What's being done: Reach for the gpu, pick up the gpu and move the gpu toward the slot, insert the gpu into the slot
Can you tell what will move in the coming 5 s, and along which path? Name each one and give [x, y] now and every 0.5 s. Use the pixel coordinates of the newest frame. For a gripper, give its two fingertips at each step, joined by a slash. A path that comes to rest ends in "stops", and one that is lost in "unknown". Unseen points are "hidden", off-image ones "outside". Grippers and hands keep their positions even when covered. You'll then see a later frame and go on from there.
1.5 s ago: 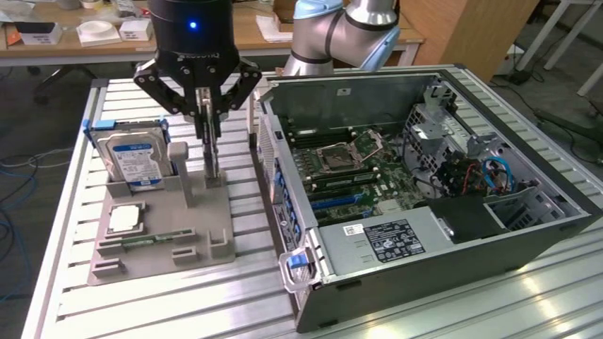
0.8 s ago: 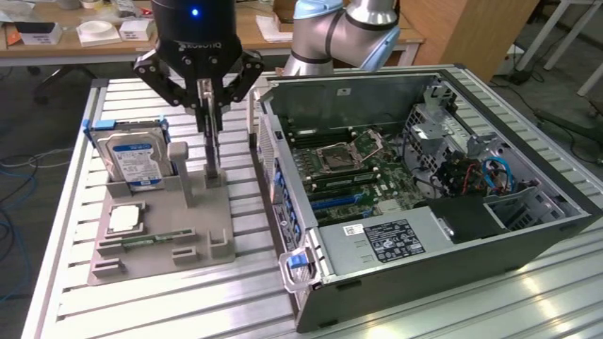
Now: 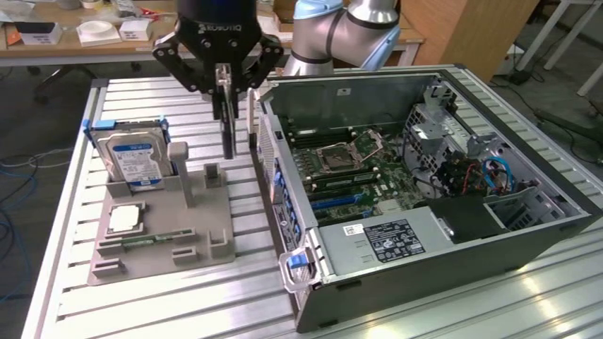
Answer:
graphics card: [226, 113] [242, 110] [259, 108] [275, 105] [285, 105] [294, 104] [304, 103] [314, 102] [319, 101] [322, 100] [326, 100]
gripper: [224, 131]/[209, 132] [240, 127]/[226, 128] [255, 125]/[242, 125] [270, 123]/[256, 124] [283, 122]/[270, 123] [295, 121]/[282, 121] [307, 120]/[295, 120] [314, 119]/[302, 120] [314, 119]/[302, 120] [318, 119]/[306, 120] [324, 119]/[312, 119]

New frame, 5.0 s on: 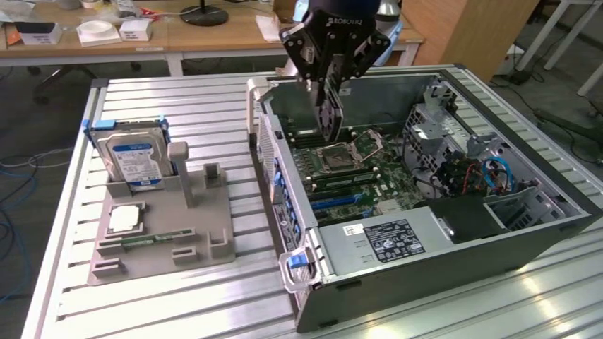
graphics card: [326, 100] [328, 100] [330, 99] [332, 99] [339, 99] [347, 98] [357, 96] [368, 94] [380, 92] [386, 92] [387, 93]
gripper: [324, 119]/[312, 119] [326, 119]/[314, 119] [326, 119]/[314, 119] [328, 118]/[316, 119] [335, 118]/[324, 118] [343, 117]/[331, 118] [354, 117]/[343, 117] [368, 116]/[357, 116] [382, 115]/[372, 115] [391, 114]/[382, 115] [391, 114]/[381, 115]

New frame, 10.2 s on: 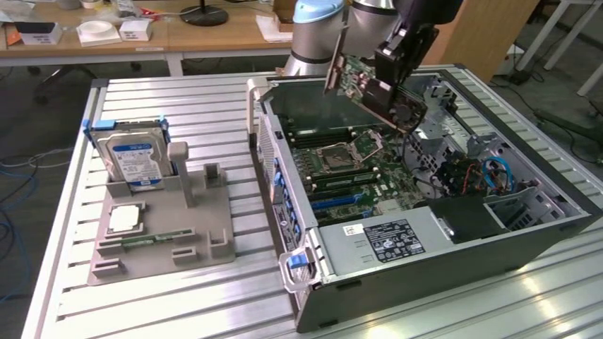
graphics card: [377, 95] [376, 97] [375, 98] [374, 100] [374, 101] [374, 103] [373, 105] [373, 107] [373, 109] stops
gripper: [387, 115]/[381, 120] [386, 115]/[381, 121] [385, 118]/[381, 123] [384, 120]/[381, 126] [385, 123]/[383, 129] [384, 125]/[383, 131] [384, 126]/[383, 133] [384, 127]/[383, 135] stops

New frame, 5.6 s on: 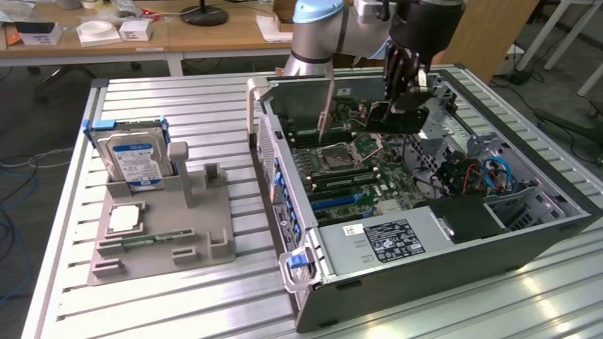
graphics card: [374, 116] [374, 118] [375, 121] [374, 122] [372, 124] [368, 128] [364, 132] [363, 137] [361, 141] [359, 146] [358, 151]
gripper: [383, 131]/[386, 139] [383, 132]/[386, 140] [382, 133]/[387, 141] [382, 134]/[387, 142] [381, 136]/[385, 143] [375, 138]/[379, 146] [371, 143]/[375, 151] [370, 147]/[373, 155] [368, 151]/[372, 159] [365, 156]/[368, 164] [363, 160]/[367, 168]

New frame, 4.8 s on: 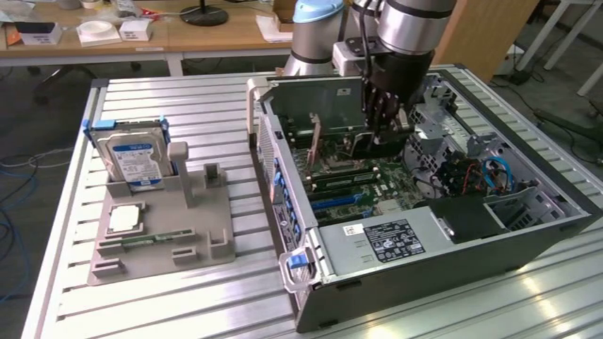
graphics card: [358, 149] [359, 155] [358, 161] [357, 165] [355, 168] [352, 171] [350, 175] [348, 178] [347, 181] stops
gripper: [363, 158]/[367, 166] [365, 166]/[369, 174] [365, 171]/[368, 179] [361, 175]/[365, 183] [357, 178]/[361, 186] [355, 181]/[359, 190] [351, 185]/[354, 193] [351, 189]/[354, 197] [350, 192]/[353, 200] [347, 194]/[351, 203] [346, 196]/[349, 204]

